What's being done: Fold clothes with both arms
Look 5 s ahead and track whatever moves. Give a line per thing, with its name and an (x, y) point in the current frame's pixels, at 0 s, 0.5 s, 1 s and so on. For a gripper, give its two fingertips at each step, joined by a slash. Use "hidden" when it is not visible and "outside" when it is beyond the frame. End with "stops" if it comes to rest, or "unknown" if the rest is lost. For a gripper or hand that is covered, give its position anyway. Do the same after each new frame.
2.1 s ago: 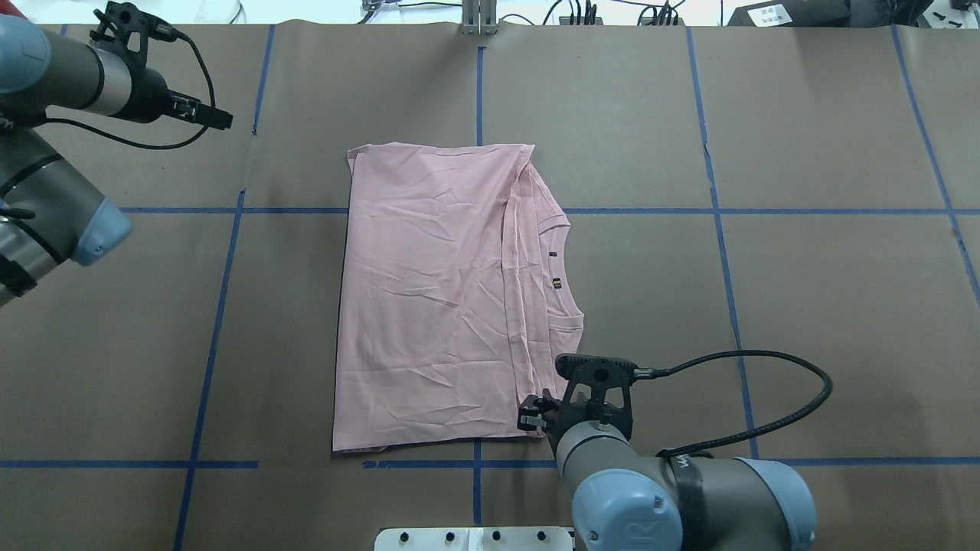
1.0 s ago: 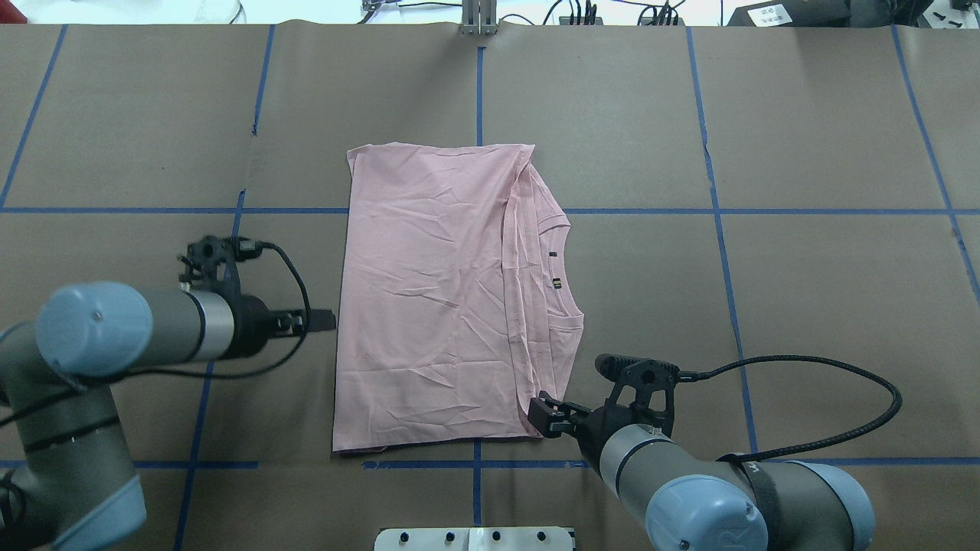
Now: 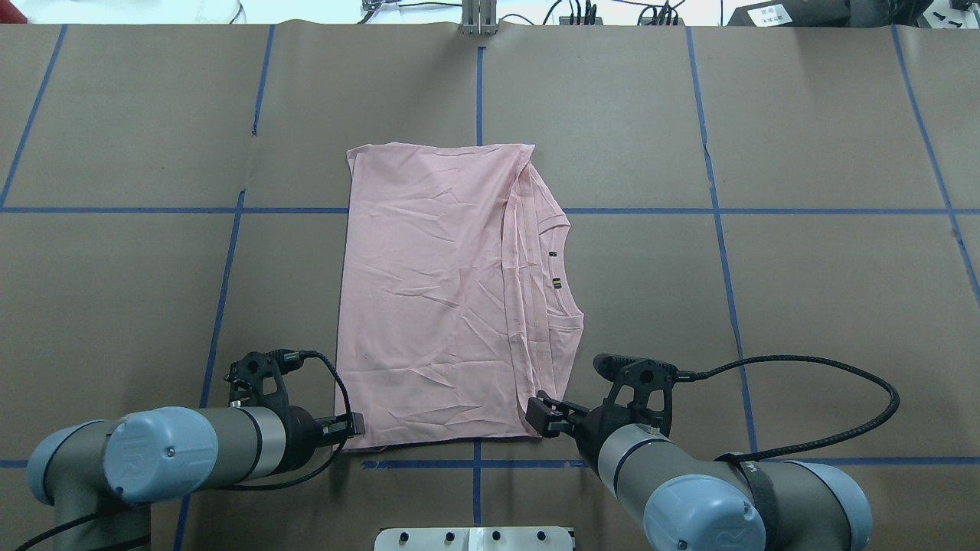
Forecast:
pink shirt: (449, 297) (449, 297) (449, 297) (449, 297) (449, 297) (449, 297) (449, 297) (449, 297) (449, 297) (452, 318) (457, 377)
robot's left gripper: (333, 431)/(362, 423) (337, 444)/(363, 438) (352, 442)/(353, 442) (354, 442)/(356, 442) (355, 439)/(356, 439) (355, 439)/(356, 439) (356, 439)/(357, 439) (355, 438)/(357, 438) (356, 437)/(357, 436) (346, 447)/(347, 447) (318, 489)/(320, 489)
robot's right gripper: (540, 398)/(600, 404) (540, 398)/(600, 405) (534, 399)/(594, 407) (514, 393)/(565, 405) (521, 387)/(563, 398) (515, 391)/(556, 401) (514, 397)/(552, 406) (518, 399)/(551, 407) (532, 401)/(534, 402) (542, 403)/(544, 404) (580, 423)/(583, 424)

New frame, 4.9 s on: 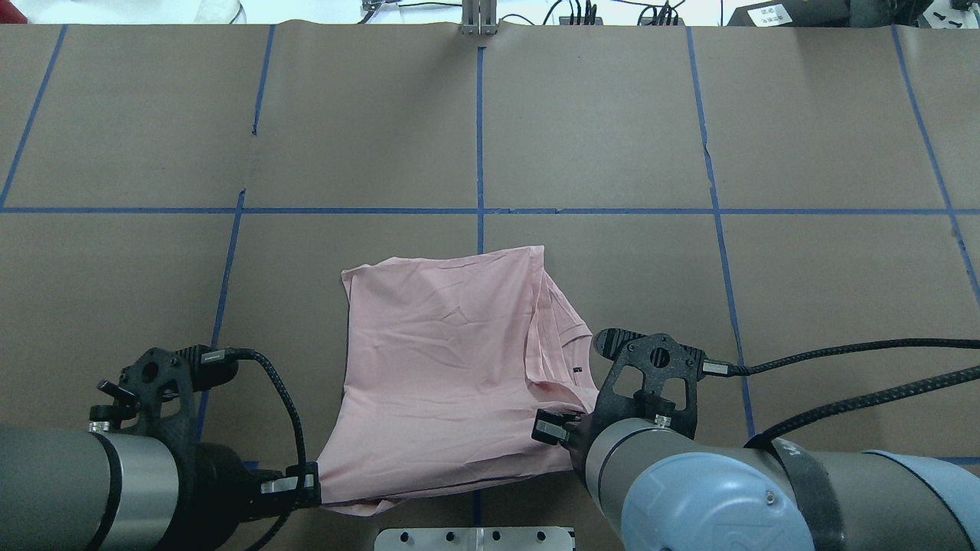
pink shirt: (456, 380) (461, 362) (461, 354) (462, 346) (466, 330) (467, 324) stops
robot's left gripper: (316, 488)/(318, 488) (349, 416)/(350, 416) (361, 334)/(362, 333) (358, 314)/(359, 314) (354, 307)/(355, 307) (347, 295)/(354, 295) (311, 266)/(361, 267) (305, 265)/(364, 266) (306, 265)/(365, 266) (307, 266)/(366, 267) (292, 251)/(351, 258)
robot's right gripper: (578, 421)/(581, 422) (566, 382)/(569, 383) (531, 309)/(533, 309) (518, 283)/(520, 284) (529, 267)/(531, 267) (522, 258)/(538, 262) (481, 268)/(538, 280) (480, 317)/(536, 318) (495, 263)/(548, 266) (512, 207)/(563, 211) (560, 182)/(616, 182)

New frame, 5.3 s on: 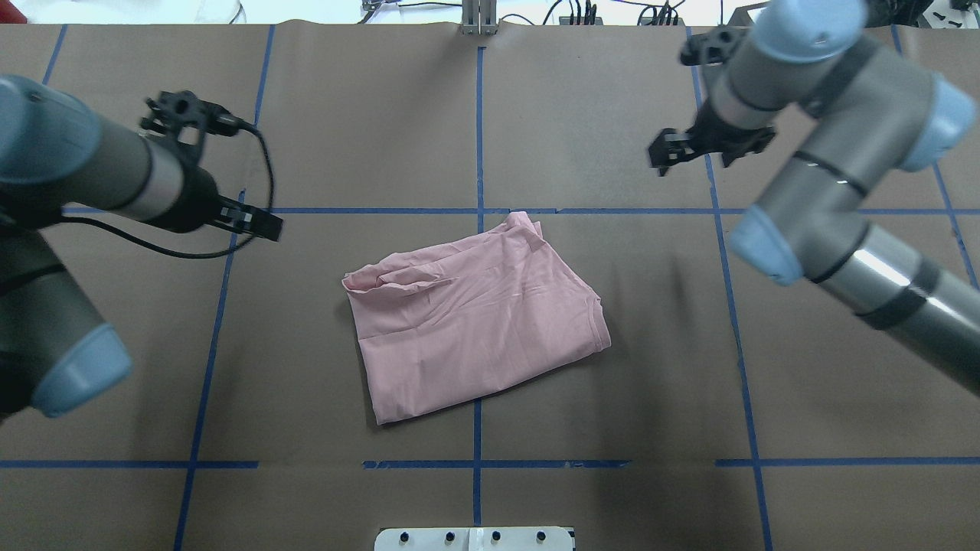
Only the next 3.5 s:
robot's left gripper: (214, 213)/(272, 231) (0, 152)/(56, 186) outside outside outside outside outside outside
robot's right gripper: (668, 172)/(726, 163) (905, 190)/(963, 173) outside outside outside outside stops

